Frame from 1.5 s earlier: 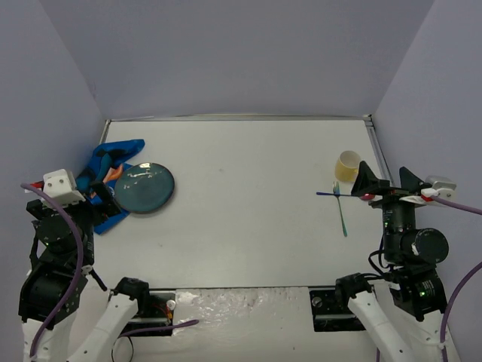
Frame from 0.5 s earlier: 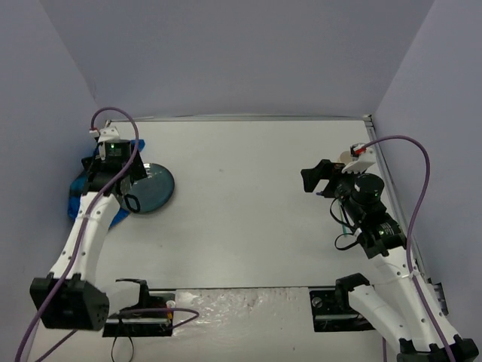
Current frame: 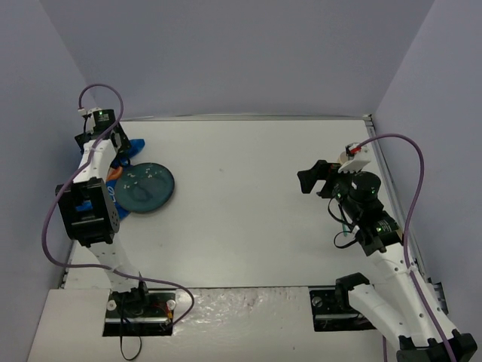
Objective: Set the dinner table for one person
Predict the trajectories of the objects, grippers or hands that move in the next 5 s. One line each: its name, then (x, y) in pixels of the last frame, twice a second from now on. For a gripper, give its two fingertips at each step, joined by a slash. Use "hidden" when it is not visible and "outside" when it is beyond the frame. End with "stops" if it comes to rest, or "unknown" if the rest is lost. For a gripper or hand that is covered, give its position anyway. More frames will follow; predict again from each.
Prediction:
blue Mickey placemat: (104, 185) (103, 180) (102, 175) (93, 147) (88, 130) (130, 128) (226, 155) (248, 165) stops
robot's left gripper: (94, 161)/(118, 150) (100, 169)/(118, 162) (100, 157)/(101, 157) (66, 108)/(67, 108) (57, 72)/(59, 72) (137, 66)/(138, 66) (221, 110)/(222, 111) (250, 179)/(252, 180) (247, 161)/(261, 165) (250, 163)/(263, 166) (229, 163)/(253, 166)
robot's right gripper: (299, 172)/(325, 173) (298, 174)/(324, 174) (297, 174)/(323, 174) (295, 176)/(320, 174) (295, 176)/(321, 174) (295, 175)/(321, 174) (297, 176)/(322, 175) (295, 193)/(320, 196) (279, 201)/(303, 204) (268, 195)/(286, 193) (276, 185)/(277, 185)

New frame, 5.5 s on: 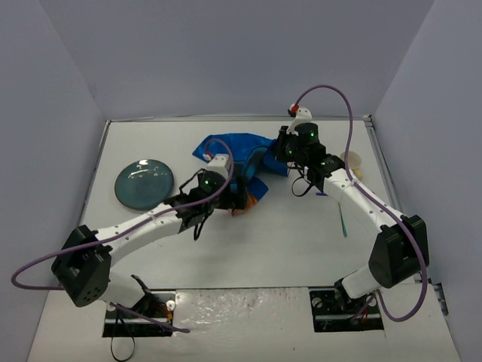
blue Mickey placemat: (241, 165) (240, 165) (240, 163) (238, 151) (234, 121) (241, 107) (239, 153) (236, 176) (236, 185) stops
robot's left gripper: (222, 193)/(247, 195) (224, 209)/(249, 211) (220, 206)/(239, 206) (207, 180)/(207, 179) (179, 81)/(180, 81) (181, 79)/(182, 80) (212, 153)/(212, 154) (205, 188)/(224, 208) (164, 175)/(195, 180) (176, 190)/(203, 191) (189, 186)/(213, 185)
robot's right gripper: (271, 147)/(273, 147) (271, 146)/(272, 146) (271, 146)/(273, 146) (279, 139)/(280, 139) (291, 81)/(293, 81) (296, 75)/(297, 74) (310, 150)/(311, 150) (298, 196)/(310, 198) (295, 178)/(321, 182) (282, 181)/(306, 186) (278, 178)/(300, 183)

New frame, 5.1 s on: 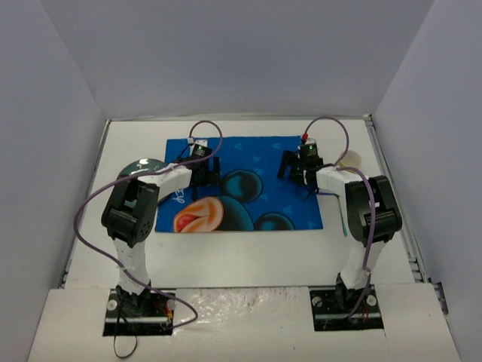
blue Mickey placemat: (239, 185) (242, 173) (243, 170) stops
robot's left gripper: (190, 183)/(214, 182) (195, 167)/(218, 164) (200, 160)/(222, 156) (201, 159)/(222, 153) (201, 159)/(222, 153) (199, 159)/(220, 153) (198, 159)/(219, 153) (197, 159)/(219, 153) (188, 159)/(212, 154) (175, 211)/(199, 205) (174, 203)/(198, 197)
robot's right gripper: (279, 175)/(301, 180) (284, 157)/(305, 164) (291, 147)/(311, 155) (292, 143)/(312, 150) (291, 163)/(312, 172) (290, 155)/(310, 164) (289, 152)/(309, 160) (289, 150)/(309, 158) (295, 140)/(317, 149) (293, 191)/(314, 201) (295, 190)/(316, 201)

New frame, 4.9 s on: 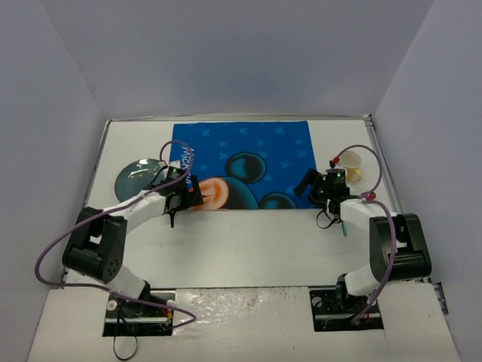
dark teal plate: (144, 184) (144, 184) (144, 184) (144, 184) (144, 184) (144, 184) (144, 184) (145, 182) (147, 180) (192, 148) (240, 145)
robot's left gripper: (174, 207)/(198, 201) (178, 184)/(203, 177) (177, 205)/(200, 197) (175, 197)/(199, 188) (137, 190)/(159, 173) (130, 223)/(140, 200) (134, 204)/(138, 185) (136, 200)/(136, 198) (131, 194)/(132, 193) (178, 158)/(178, 156) (222, 151)/(222, 150)
robot's right gripper: (295, 190)/(316, 201) (295, 191)/(316, 201) (300, 190)/(320, 201) (308, 184)/(330, 196) (306, 159)/(329, 168) (285, 167)/(308, 169) (281, 170)/(304, 170) stops

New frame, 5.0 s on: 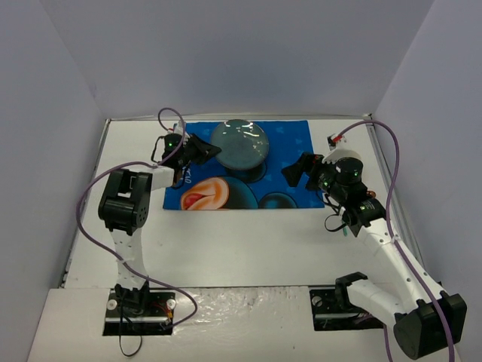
dark teal plate: (240, 145) (246, 153) (248, 156) stops
yellow mug: (348, 166) (348, 166) (348, 166) (348, 166) (348, 166) hidden hidden (348, 166) (348, 166) (345, 162) (332, 139)
robot's left gripper: (220, 150)/(221, 149) (227, 158)/(228, 157) (230, 159)/(231, 158) (229, 164)/(230, 163) (229, 165)/(233, 157) (218, 170)/(229, 155) (182, 177)/(204, 167) (155, 178)/(183, 176) (151, 180)/(179, 180) stops
robot's right gripper: (283, 170)/(306, 171) (284, 171)/(307, 172) (284, 171)/(307, 172) (284, 172)/(307, 173) (285, 173)/(308, 174) (294, 169)/(320, 173) (321, 164)/(347, 170) (344, 175)/(370, 182) (343, 177)/(363, 178) (350, 174)/(359, 174) (351, 172)/(354, 172)

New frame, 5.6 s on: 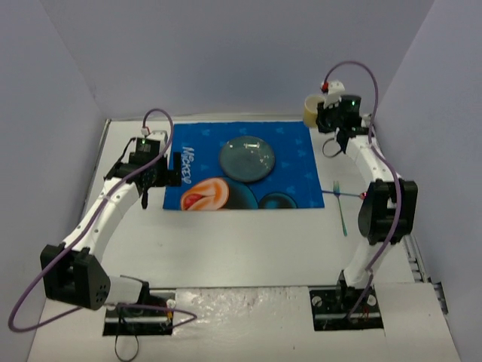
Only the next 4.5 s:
yellow mug: (316, 112) (298, 112) (296, 119) stops
robot's right gripper: (317, 122)/(320, 121) (299, 124)/(302, 123) (298, 125)/(301, 124) (299, 130)/(301, 129) (301, 130)/(304, 129) (305, 132)/(323, 129) (353, 149)/(374, 164) (351, 181)/(363, 195) (351, 192)/(357, 201) (353, 193)/(356, 197)

